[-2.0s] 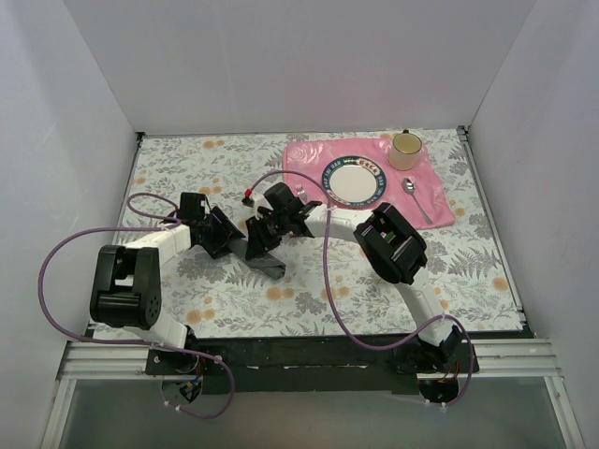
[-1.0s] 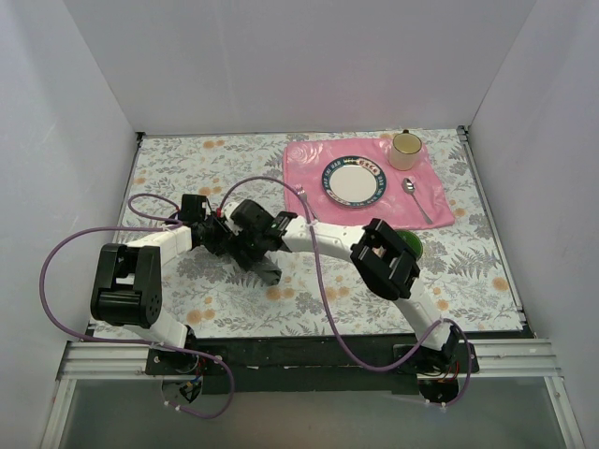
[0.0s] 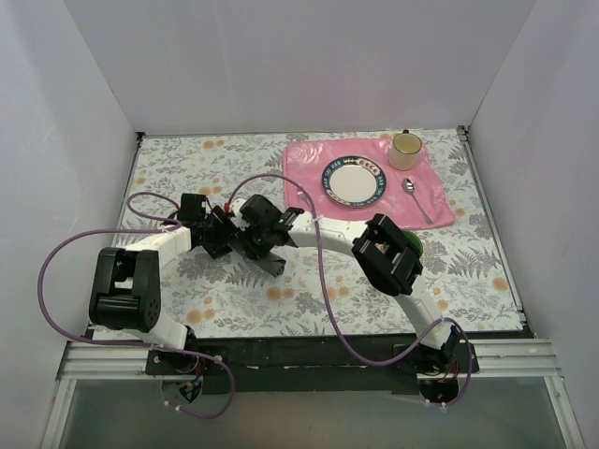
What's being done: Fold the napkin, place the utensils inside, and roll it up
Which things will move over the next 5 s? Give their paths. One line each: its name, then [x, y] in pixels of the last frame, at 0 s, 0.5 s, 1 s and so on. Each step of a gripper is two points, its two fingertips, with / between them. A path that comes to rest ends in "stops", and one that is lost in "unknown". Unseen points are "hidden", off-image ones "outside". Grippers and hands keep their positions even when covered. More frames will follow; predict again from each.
robot's left gripper: [231, 250]/[244, 236] [234, 249]/[247, 236] [236, 247]/[244, 239] [236, 247]/[244, 239] [236, 247]/[245, 239] [233, 247]/[247, 234] [217, 249]/[236, 234] [224, 234]/[235, 223] [238, 232]/[240, 229] [232, 245]/[233, 243] [231, 221]/[232, 219]

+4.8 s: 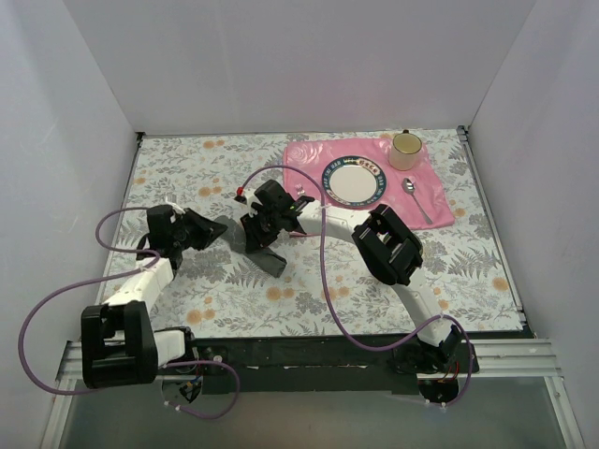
robot's left gripper: [225, 229]/[227, 226] [237, 231]/[237, 228] [236, 237]/[236, 235] [236, 237]/[236, 235] [236, 238]/[237, 236] [235, 236]/[236, 233] [226, 222]/[228, 219] [218, 225]/[221, 218] [223, 230]/[234, 213] [242, 245]/[255, 226] [242, 256]/[256, 236]
robot's right gripper: [248, 251]/[252, 248] [248, 250]/[252, 247] [246, 254]/[257, 245] [239, 244]/[247, 237] [245, 253]/[248, 251] [250, 255]/[252, 253] [253, 258]/[255, 256] [251, 254]/[254, 252] [258, 234]/[268, 227] [304, 223]/[320, 216] [310, 229]/[326, 221]

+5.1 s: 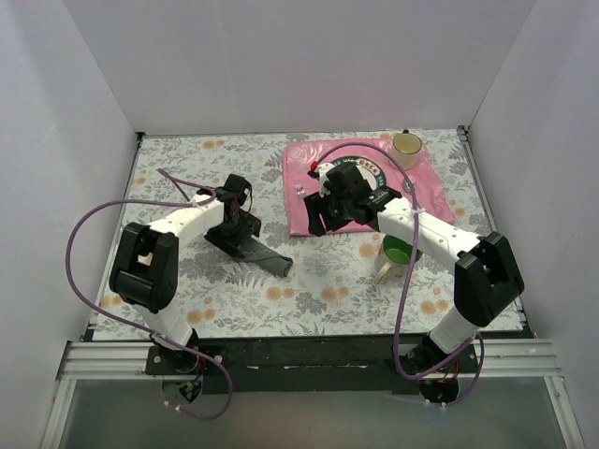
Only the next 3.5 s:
rolled dark grey napkin: [251, 250] [251, 250] [251, 250] [245, 238] [222, 190] [209, 166] stops
robot's left gripper: [242, 256]/[256, 237] [241, 258]/[253, 241] [241, 257]/[251, 243] [236, 245]/[245, 233] [213, 190]/[219, 178] [198, 172]/[205, 152] [199, 183]/[212, 156] [243, 205]/[265, 186]
robot's right gripper: [310, 230]/[327, 222] [310, 230]/[326, 222] [309, 231]/[325, 222] [310, 231]/[326, 222] [313, 227]/[330, 219] [315, 223]/[331, 215] [315, 221]/[332, 213] [335, 221]/[363, 211]

